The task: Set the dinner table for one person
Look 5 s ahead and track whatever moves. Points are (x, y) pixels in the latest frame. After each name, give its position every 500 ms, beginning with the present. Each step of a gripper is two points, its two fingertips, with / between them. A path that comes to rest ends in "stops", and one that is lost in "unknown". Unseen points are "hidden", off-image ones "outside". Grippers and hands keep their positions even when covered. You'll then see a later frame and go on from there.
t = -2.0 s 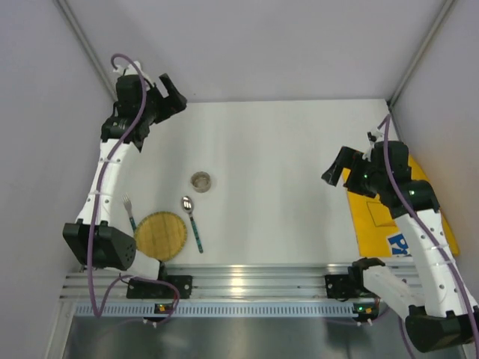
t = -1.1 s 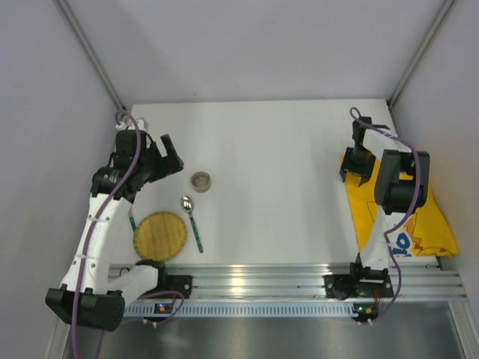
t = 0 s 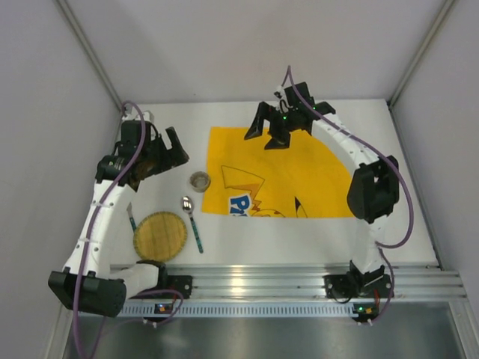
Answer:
small grey cup: (199, 181) (197, 181) (197, 181) (197, 181) (197, 181) (194, 179) (215, 155) (251, 169) (258, 174) (278, 166) (322, 142)
robot's left gripper: (163, 166)/(187, 157) (176, 169)/(202, 161) (171, 169)/(198, 163) (162, 172)/(185, 166) (178, 181)/(192, 178) (185, 182)/(187, 182) (205, 157)/(207, 157) (240, 169)/(243, 169) (243, 175)/(246, 175) (215, 163)/(244, 165) (189, 199)/(218, 197)
robot's right gripper: (246, 138)/(265, 148) (285, 184)/(307, 193) (286, 181)/(307, 189) (295, 161)/(315, 167) (302, 182)/(325, 188) (303, 186)/(325, 192) (266, 152)/(287, 155) (252, 161)/(270, 163) (260, 181)/(261, 181) (289, 169)/(290, 169) (331, 140)/(331, 141)

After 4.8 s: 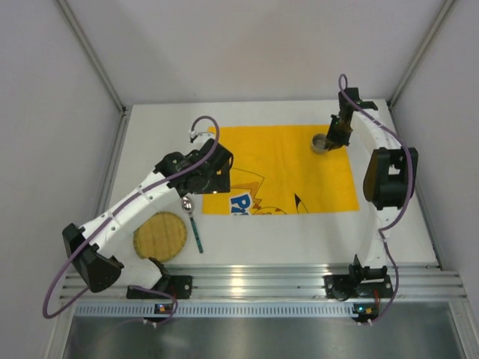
green-handled spoon: (192, 222) (192, 222) (192, 222) (195, 222) (198, 218) (267, 161) (293, 163) (315, 172) (326, 177) stops
robot's left gripper: (192, 186)/(222, 186) (189, 209)/(218, 205) (189, 232)/(212, 228) (197, 235)/(210, 232) (202, 229)/(202, 229) (262, 164)/(263, 164) (315, 185)/(316, 185) (320, 186)/(338, 180) (260, 172)/(285, 166) (168, 214)/(191, 217) (164, 226)/(181, 229)
robot's right gripper: (326, 149)/(327, 149) (326, 142)/(341, 147) (329, 133)/(348, 141) (334, 161)/(355, 170) (334, 163)/(355, 173) (338, 169)/(364, 181) (353, 188)/(383, 200) (347, 195)/(378, 206) (342, 194)/(372, 204) (330, 189)/(358, 198) (327, 191)/(356, 198)

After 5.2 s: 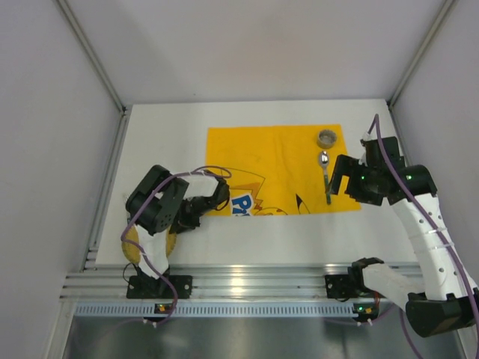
round woven plate: (149, 240) (152, 231) (208, 179) (254, 168) (259, 170) (264, 169) (269, 171) stops
robot's left gripper: (170, 232)/(174, 232) (174, 225)/(174, 225) (219, 168)/(219, 168) (267, 164)/(267, 164) (275, 174)/(275, 174) (284, 171)/(285, 171) (285, 176)/(303, 175) (177, 174)/(197, 162) (128, 225)/(142, 209) (122, 234)/(136, 219) (134, 224)/(135, 223)
robot's right gripper: (328, 191)/(356, 198) (329, 193)/(358, 200) (331, 192)/(360, 199) (333, 193)/(362, 201) (333, 198)/(363, 205) (333, 203)/(363, 210) (333, 204)/(362, 210) (330, 202)/(359, 208) (324, 202)/(353, 207) stops

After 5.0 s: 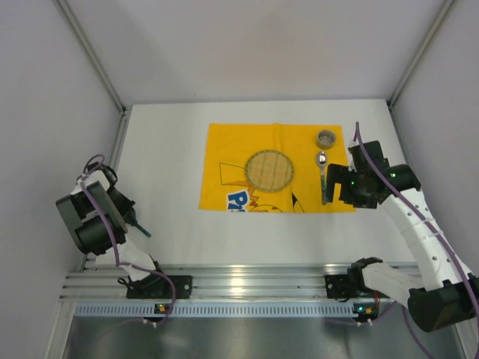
yellow placemat: (277, 169) (277, 169) (277, 169) (277, 169) (277, 169) (277, 169) (276, 169) (270, 169) (254, 171) stops
small grey cup: (326, 139) (326, 139) (326, 139) (326, 139) (326, 139) (326, 139) (325, 139) (320, 139) (303, 138) stops
green-handled spoon: (323, 177) (323, 177) (323, 177) (323, 177) (323, 177) (323, 177) (322, 177) (318, 176) (302, 176) stops
round woven plate: (269, 171) (269, 171) (269, 171) (269, 171) (269, 171) (269, 171) (269, 171) (263, 171) (246, 173) stops
green-handled fork: (129, 218) (171, 187) (234, 156) (234, 165) (234, 165) (234, 165) (234, 164) (228, 165) (211, 168) stops
robot's left gripper: (134, 224)/(134, 223) (168, 157)/(169, 157) (237, 166)/(238, 166) (230, 168)/(238, 167) (200, 153)/(208, 151) (202, 159)/(207, 157) (212, 160)/(212, 160) (200, 163)/(200, 163) (184, 166)/(186, 165) (157, 132)/(178, 125) (153, 181)/(174, 177)
robot's right gripper: (325, 200)/(353, 204) (326, 199)/(355, 204) (330, 202)/(360, 209) (330, 206)/(360, 213) (331, 206)/(360, 213) (328, 205)/(357, 213) (325, 200)/(353, 209) (323, 197)/(351, 206) (322, 197)/(350, 205) (315, 164)/(341, 171) (329, 186)/(351, 183)

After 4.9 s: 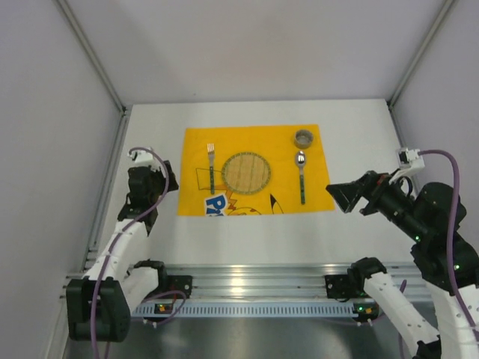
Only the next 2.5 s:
robot's right gripper: (328, 184)/(351, 181) (341, 203)/(365, 192) (324, 189)/(349, 184) (292, 210)/(317, 197) (283, 206)/(313, 191) (284, 192)/(316, 177)

